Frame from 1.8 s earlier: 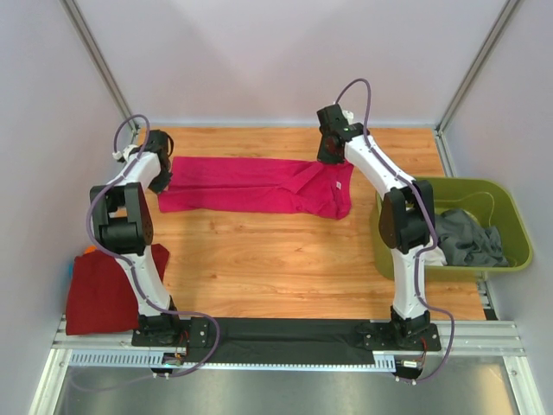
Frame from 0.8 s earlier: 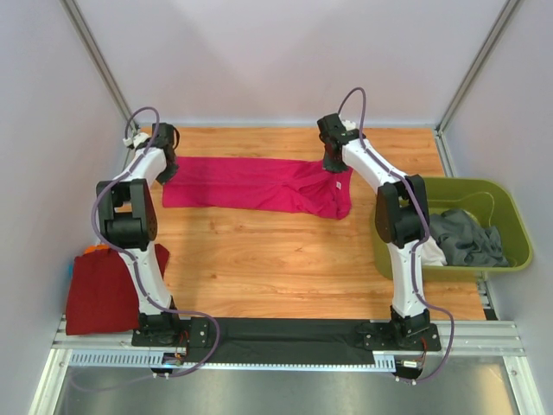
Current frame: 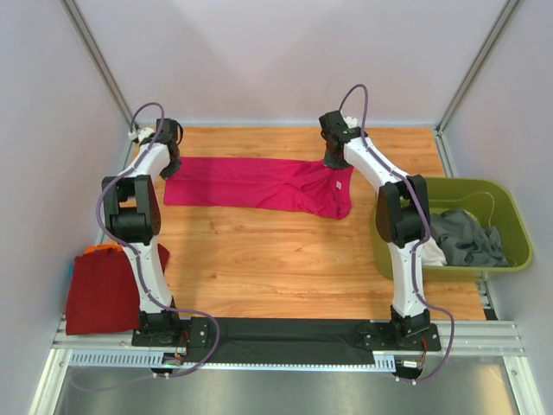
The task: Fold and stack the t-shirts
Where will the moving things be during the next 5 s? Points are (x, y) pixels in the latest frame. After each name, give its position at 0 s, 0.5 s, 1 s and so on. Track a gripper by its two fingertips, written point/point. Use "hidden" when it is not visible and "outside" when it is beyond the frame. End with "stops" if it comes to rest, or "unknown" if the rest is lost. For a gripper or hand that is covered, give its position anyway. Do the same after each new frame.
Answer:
robot's left gripper: (167, 176)/(167, 176) (166, 179)/(175, 173) (173, 153)/(196, 138) (190, 175)/(214, 163) (187, 175)/(212, 164) (184, 176)/(209, 164) (201, 177)/(225, 168) (195, 181)/(219, 172) stops
robot's right gripper: (337, 168)/(337, 168) (325, 163)/(337, 165) (302, 160)/(325, 171) (292, 176)/(309, 190) (285, 159)/(301, 173) (276, 144)/(293, 158) (296, 145)/(320, 158) (301, 169)/(325, 182) (296, 162)/(318, 177) (287, 147)/(307, 162) (296, 155)/(319, 169)

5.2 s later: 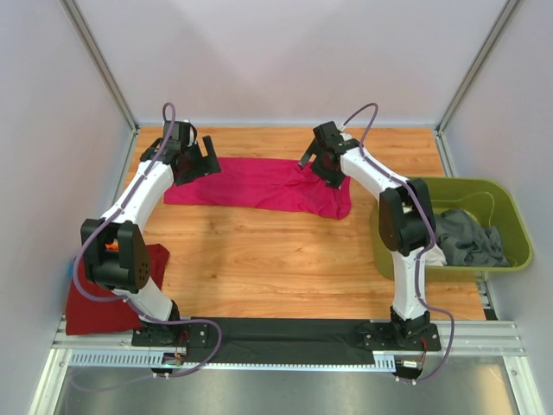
magenta t-shirt: (262, 185) (262, 185) (262, 185) (262, 185) (262, 185) (260, 186) (257, 199) (258, 220) stops
robot's left gripper: (194, 179)/(219, 170) (196, 178)/(221, 169) (197, 179)/(221, 170) (199, 181)/(223, 172) (193, 167)/(216, 158) (201, 192)/(221, 181) (206, 220)/(228, 209) (247, 260)/(272, 254) (260, 277)/(286, 279) (229, 258)/(256, 260) (230, 271)/(256, 273)
robot's right gripper: (304, 169)/(326, 184) (300, 167)/(320, 184) (296, 158)/(314, 175) (286, 142)/(303, 159) (294, 144)/(316, 159) (292, 169)/(314, 183) (285, 161)/(307, 172) (273, 155)/(295, 166) (255, 154)/(277, 163) (268, 121)/(293, 129) (271, 172)/(296, 176)

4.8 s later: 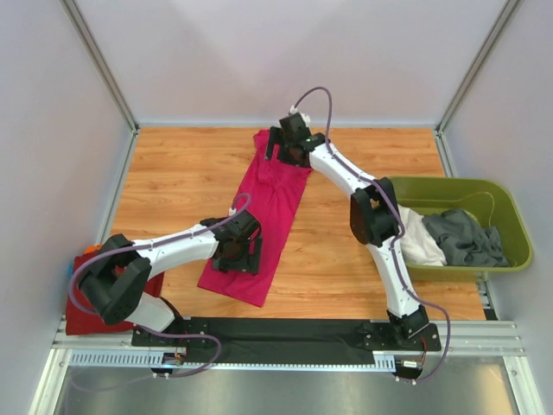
magenta t-shirt: (260, 220) (264, 220) (267, 219) (267, 219) (267, 219) (267, 219) (267, 219) (267, 218) (268, 203) (268, 195) (269, 190)
robot's left gripper: (228, 271)/(254, 273) (244, 276)/(269, 278) (249, 282)/(275, 285) (220, 251)/(245, 246) (215, 291)/(233, 284) (219, 304)/(233, 296) (224, 301)/(233, 296) (228, 298)/(228, 298) (226, 262)/(226, 262) (233, 227)/(233, 227) (237, 205)/(237, 205)
robot's right gripper: (269, 157)/(294, 163) (267, 167)/(291, 171) (261, 161)/(285, 165) (285, 142)/(314, 147) (294, 286)/(316, 290) (287, 299)/(306, 304) (286, 297)/(297, 301) (292, 300)/(292, 300) (294, 264)/(294, 264) (294, 222)/(294, 222) (294, 207)/(294, 207)

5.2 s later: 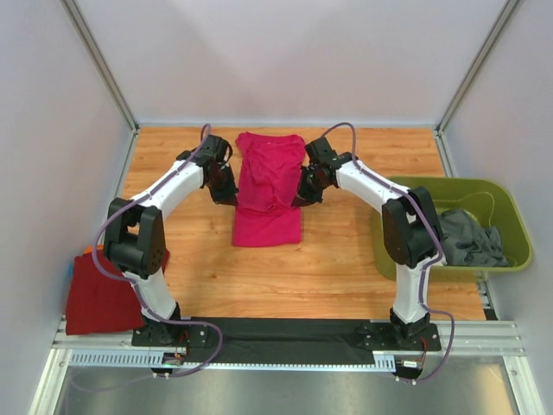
robot's left gripper: (237, 204)/(237, 204) (240, 198)/(240, 198) (233, 177)/(250, 170) (237, 210)/(251, 205) (237, 200)/(250, 196) (240, 199)/(251, 196) (245, 196)/(249, 195) (238, 195)/(240, 195) (227, 234)/(238, 230) (230, 244)/(240, 239) (233, 243)/(238, 240)
robot's right gripper: (293, 206)/(293, 206) (294, 204)/(294, 204) (290, 170)/(301, 176) (301, 207)/(311, 211) (294, 194)/(301, 197) (293, 197)/(300, 199) (292, 193)/(295, 194) (297, 189)/(310, 194) (296, 224)/(313, 229) (291, 241)/(305, 245) (289, 240)/(301, 244)

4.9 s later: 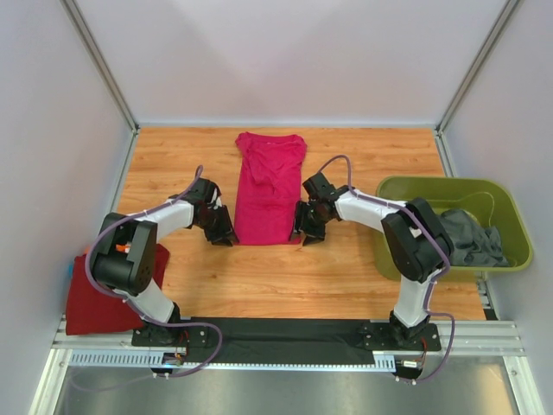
magenta t-shirt: (269, 188) (268, 197) (264, 210) (260, 215) (260, 204) (260, 203) (261, 200) stops
robot's left gripper: (232, 244)/(238, 241) (236, 241)/(236, 241) (228, 268)/(228, 268) (214, 237)/(214, 237) (220, 201)/(220, 201) (222, 187)/(222, 187) (230, 174)/(230, 174) (217, 175)/(233, 167) (232, 156)/(232, 155) (243, 169)/(243, 169) (243, 168)/(243, 168)
robot's right gripper: (290, 240)/(302, 244) (295, 243)/(295, 243) (298, 273)/(298, 273) (288, 234)/(288, 234) (295, 205)/(295, 205) (293, 190)/(293, 190) (297, 181)/(297, 181) (294, 169)/(303, 173) (282, 158)/(283, 158) (281, 170)/(281, 170) (283, 167)/(283, 168)

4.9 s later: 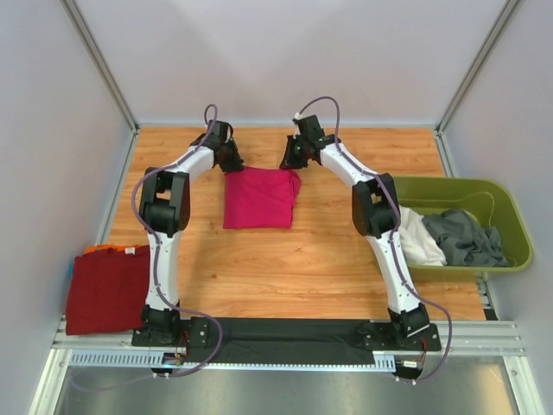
magenta t-shirt: (260, 197) (260, 197) (260, 197) (260, 197) (261, 197) (246, 208) (202, 242) (164, 266) (145, 259) (139, 259) (131, 268)
robot's left gripper: (243, 168)/(243, 168) (228, 151)/(244, 146) (212, 179)/(236, 173) (220, 197)/(240, 188) (232, 190)/(246, 183) (237, 190)/(237, 190) (185, 208)/(185, 208) (150, 240)/(150, 240) (132, 234)/(132, 234) (120, 241)/(120, 241) (97, 259)/(97, 259)
robot's right gripper: (282, 167)/(282, 167) (279, 143)/(296, 146) (292, 157)/(317, 161) (300, 167)/(326, 173) (308, 154)/(336, 159) (312, 155)/(340, 161) (320, 170)/(349, 172) (332, 173)/(360, 178) (338, 171)/(368, 174) (347, 176)/(377, 178) (348, 177)/(378, 178)

